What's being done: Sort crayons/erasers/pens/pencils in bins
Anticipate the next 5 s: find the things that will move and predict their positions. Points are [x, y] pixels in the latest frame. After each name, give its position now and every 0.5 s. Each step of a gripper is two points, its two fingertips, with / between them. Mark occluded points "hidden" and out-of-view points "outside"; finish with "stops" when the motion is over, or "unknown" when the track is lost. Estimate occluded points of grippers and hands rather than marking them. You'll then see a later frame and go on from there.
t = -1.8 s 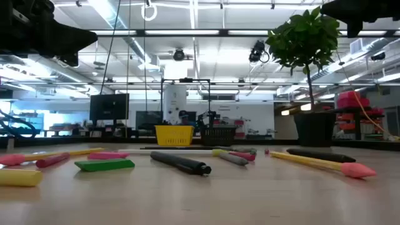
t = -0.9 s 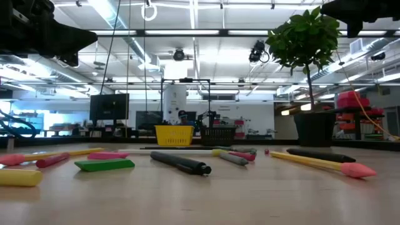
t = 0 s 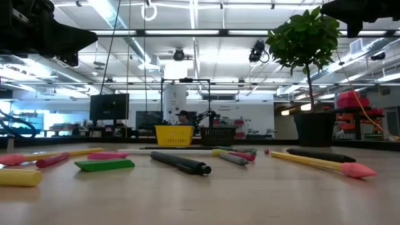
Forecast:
robot's left gripper: [98, 40]/[97, 38] [98, 39]/[97, 38] [100, 33]/[98, 31] [91, 3]/outside outside outside outside outside [145, 5]/[147, 4] [132, 14]/[136, 7] [128, 26]/[132, 15]
robot's right gripper: [322, 8]/[322, 10] [322, 8]/[322, 10] [322, 8]/[322, 10] [322, 8]/[322, 10] [322, 7]/[321, 9] [308, 28]/[307, 30] [260, 73]/[262, 75] [222, 17]/[223, 19] [226, 16]/[227, 18] [248, 59]/[251, 62] [252, 90]/[263, 94]

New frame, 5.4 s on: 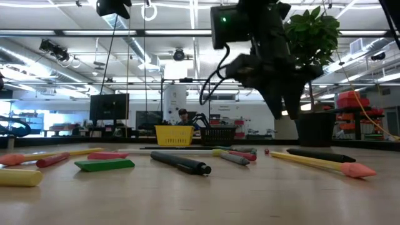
robot's left gripper: [128, 19]/[130, 7] [128, 15]/[129, 3] [129, 16]/[132, 4] [142, 7]/outside outside outside outside outside outside outside outside
robot's right gripper: [280, 120]/[293, 120] [295, 141]/[309, 141] [296, 150]/[310, 150] [295, 150]/[310, 151] [302, 150]/[320, 150] [323, 152]/[344, 153] [312, 152]/[330, 153] [315, 152]/[326, 152] [324, 152]/[327, 152] [319, 145]/[320, 145] [317, 154]/[331, 154]

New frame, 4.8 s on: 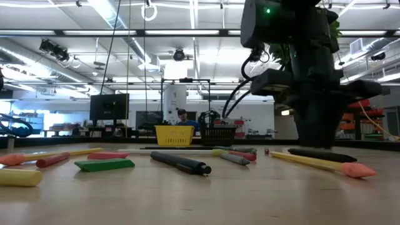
black pen: [323, 155] [323, 155] [322, 154] [310, 146] [290, 131] [239, 93] [217, 82] [204, 79] [212, 76] [258, 49] [362, 6]
robot's right gripper: [317, 149]/[324, 149] [316, 159]/[331, 159] [323, 166]/[334, 167] [323, 163]/[327, 164] [281, 129]/[285, 130] [237, 90]/[240, 91] [216, 82]/[219, 83] [201, 76]/[203, 78] [202, 75]/[203, 77] [265, 42]/[268, 44] outside

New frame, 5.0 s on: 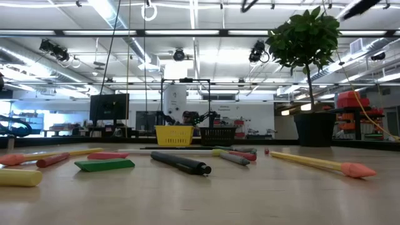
robot's left gripper: outside outside outside outside outside outside [152, 57]/[151, 52] [164, 107]/[161, 103] [165, 127]/[161, 125] [164, 140]/[161, 141] [173, 150]/[171, 152]
robot's right gripper: outside outside outside outside outside outside outside outside outside/[329, 9] [306, 2]/[315, 13] [301, 9]/[310, 19]

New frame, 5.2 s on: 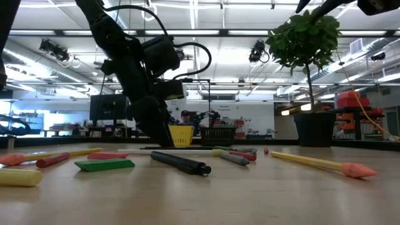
dark crayon: [170, 148] [170, 148] [172, 136] [190, 110] [208, 83] [214, 94] [217, 113] [216, 124] hidden hidden hidden
robot's left gripper: [173, 150]/[172, 152] [171, 152]/[171, 152] [174, 136]/[175, 135] [210, 80]/[212, 78] [212, 74]/[215, 72] [218, 91]/[221, 90] [217, 115]/[219, 114] [215, 121]/[219, 121] [212, 92]/[216, 87] [186, 66]/[187, 61] [139, 108]/[139, 107]
robot's right gripper: [299, 14]/[310, 24] [296, 27]/[308, 36] [297, 25]/[308, 35] [294, 2]/[304, 13] outside outside/[288, 8] outside/[287, 5] outside/[287, 5] outside/[290, 3] outside outside

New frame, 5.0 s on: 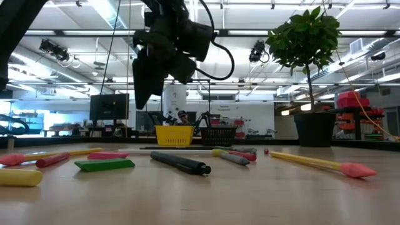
black pencil: [177, 148] [177, 148] [177, 148] [177, 148] [177, 148] [178, 147] [181, 141] [187, 119] [186, 100] hidden hidden
robot's left gripper: [139, 108]/[139, 107] [179, 114]/[179, 114] [178, 129]/[184, 126] [173, 146]/[179, 145] [173, 154]/[177, 153] [174, 155]/[175, 155] [179, 146]/[179, 146] [193, 109]/[194, 109] [181, 103]/[182, 102] [179, 112]/[180, 111] [172, 119]/[176, 117]
robot's right gripper: outside outside outside outside outside outside outside outside outside outside/[304, 4] outside/[304, 4]

